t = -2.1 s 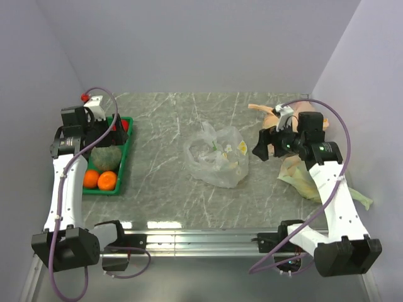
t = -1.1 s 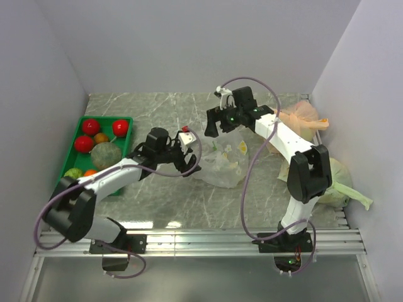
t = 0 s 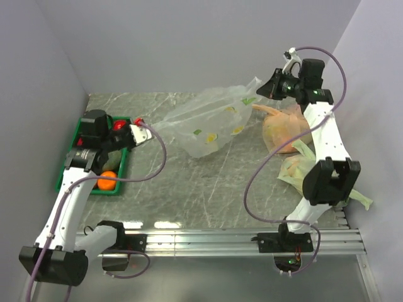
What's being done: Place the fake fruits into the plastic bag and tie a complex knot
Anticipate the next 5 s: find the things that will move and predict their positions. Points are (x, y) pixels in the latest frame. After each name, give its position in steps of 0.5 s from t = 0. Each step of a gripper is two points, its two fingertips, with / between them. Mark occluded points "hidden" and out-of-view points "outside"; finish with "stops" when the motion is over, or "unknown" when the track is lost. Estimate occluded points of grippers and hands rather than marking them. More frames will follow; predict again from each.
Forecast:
clear plastic bag with lemon print: (209, 120) (209, 141) (209, 160) (205, 159) (207, 153) (208, 141) (208, 139) (206, 136) (209, 141) (210, 146) (211, 146)
robot's left gripper: (152, 131)/(152, 131) (161, 159)/(163, 180) (167, 123)/(178, 137) (187, 132)/(195, 143) (187, 132)/(187, 132) (188, 136)/(188, 136) (186, 136)/(186, 136) (172, 141)/(178, 139) (124, 118)/(144, 114) (104, 125)/(122, 120) (109, 130)/(126, 125)
robot's right gripper: (258, 91)/(258, 91) (241, 127)/(241, 127) (218, 118)/(218, 118) (207, 117)/(207, 117) (220, 107)/(236, 101) (215, 127)/(232, 124) (212, 141)/(213, 141) (225, 118)/(225, 118) (220, 129)/(220, 129) stops

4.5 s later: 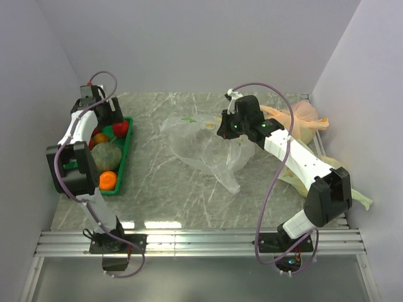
clear plastic bag with lemon print: (210, 146) (211, 146) (211, 146) (210, 146) (207, 144) (200, 144) (204, 143) (205, 141) stops
red round fruit: (120, 127) (120, 126) (120, 125) (130, 125) (165, 130) (192, 129) (196, 140) (200, 154) (197, 147) (199, 151) (198, 150)
robot's left gripper: (105, 126)/(123, 121) (109, 130)/(126, 125) (109, 130)/(125, 126) (111, 115)/(127, 112) (157, 128)/(169, 133) (184, 127)/(195, 133) (185, 129)/(200, 135) (116, 115)/(133, 112) (74, 148)/(90, 134) (76, 153)/(89, 140) (76, 150)/(90, 136)
robot's right gripper: (217, 133)/(217, 133) (220, 132)/(220, 132) (219, 133)/(219, 133) (218, 133)/(218, 133) (211, 129)/(211, 129) (208, 126)/(208, 126) (211, 133)/(211, 133) (215, 133)/(215, 133) (216, 134)/(216, 134) (216, 135)/(216, 135) (216, 137)/(216, 137)

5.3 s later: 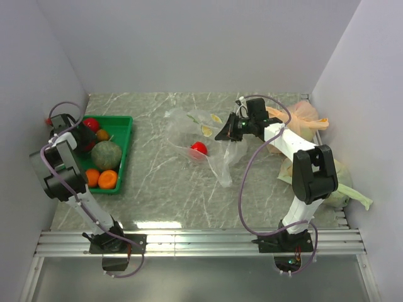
clear plastic bag with lemon print: (207, 140) (207, 140) (207, 140) (211, 140) (215, 140) stops
red round fruit: (198, 150) (198, 150) (199, 150) (209, 153) (219, 155) stops
red round fruit: (86, 143) (79, 125) (138, 112) (169, 126) (199, 140) (204, 143) stops
robot's left gripper: (82, 151)/(94, 139) (78, 140)/(91, 129) (134, 116)/(149, 117) (200, 136)/(212, 146) (165, 114)/(183, 119) (94, 121)/(112, 112) (88, 141)/(102, 131) (85, 153)/(97, 141) (88, 157)/(99, 145) (92, 148)/(95, 145) (99, 141)/(99, 141)
robot's right gripper: (216, 138)/(216, 138) (216, 138)/(216, 138) (217, 137)/(217, 137) (222, 129)/(222, 129) (222, 129)/(222, 129) (222, 131)/(222, 131) (222, 134)/(222, 134) stops

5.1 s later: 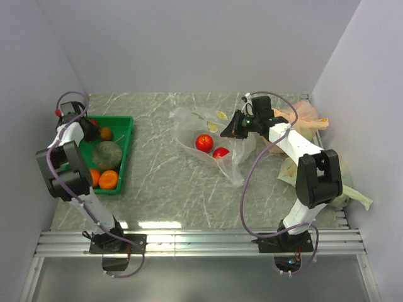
robot's left gripper: (99, 136)/(99, 136) (109, 128)/(119, 124) (113, 141)/(125, 140) (110, 135)/(125, 134) (109, 143)/(123, 143) (116, 141)/(116, 141) (119, 127)/(119, 127) (114, 126)/(123, 127) (119, 133)/(126, 136) (122, 137)/(127, 140) (124, 137)/(124, 137)

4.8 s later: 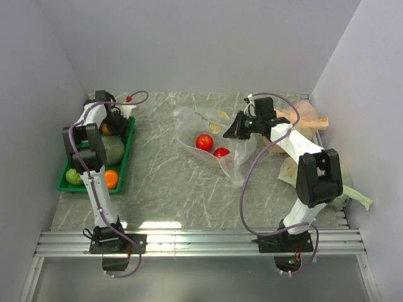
clear plastic bag with lemon print: (216, 140) (216, 140) (216, 140) (217, 139) (218, 138) (223, 135) (226, 133) (225, 133) (224, 131) (216, 127) (212, 130)
red round fruit: (221, 155) (221, 155) (221, 155) (221, 155) (220, 154) (226, 152) (231, 151) (232, 150) (232, 150) (216, 154) (213, 159)
red round fruit: (204, 143) (204, 143) (204, 143) (204, 143) (204, 143) (207, 134) (209, 126) (210, 125) (213, 126) (201, 120) (200, 123)
green netted melon with stem: (109, 150) (109, 148) (115, 143) (142, 132) (187, 125) (213, 131) (215, 138) (213, 138) (213, 137) (208, 135) (212, 137)
robot's left gripper: (125, 138)/(125, 138) (116, 128)/(116, 128) (117, 113)/(117, 113) (134, 94)/(134, 94) (189, 85)/(189, 85) (218, 100)/(218, 100) (214, 103)/(227, 115) (180, 109)/(193, 120) (187, 130)/(193, 132) (182, 118)/(182, 118) (171, 119)/(179, 121)
robot's right gripper: (224, 136)/(224, 136) (224, 136)/(224, 136) (224, 136)/(224, 136) (222, 134)/(222, 134) (224, 124)/(224, 124) (231, 122)/(231, 122) (234, 126)/(234, 126) (235, 126)/(235, 126) (236, 125)/(236, 125) (239, 122)/(239, 122) (228, 121)/(228, 121)

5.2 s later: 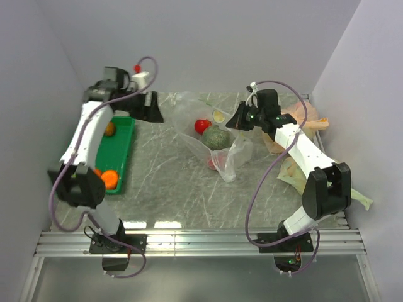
orange: (93, 177) (93, 177) (93, 177) (93, 176) (111, 153) (141, 115) (207, 126) (236, 162) stops
bumpy light green fruit: (75, 176) (75, 176) (75, 176) hidden hidden (82, 160) stops
robot's left gripper: (151, 117)/(164, 120) (77, 168)/(97, 169) (76, 173)/(94, 174) (84, 180)/(99, 181) (89, 175)/(101, 176) (101, 124)/(113, 129) (205, 119)/(213, 129) (201, 114)/(214, 128) (90, 140)/(113, 145) (75, 155)/(97, 158) (72, 159)/(93, 161)

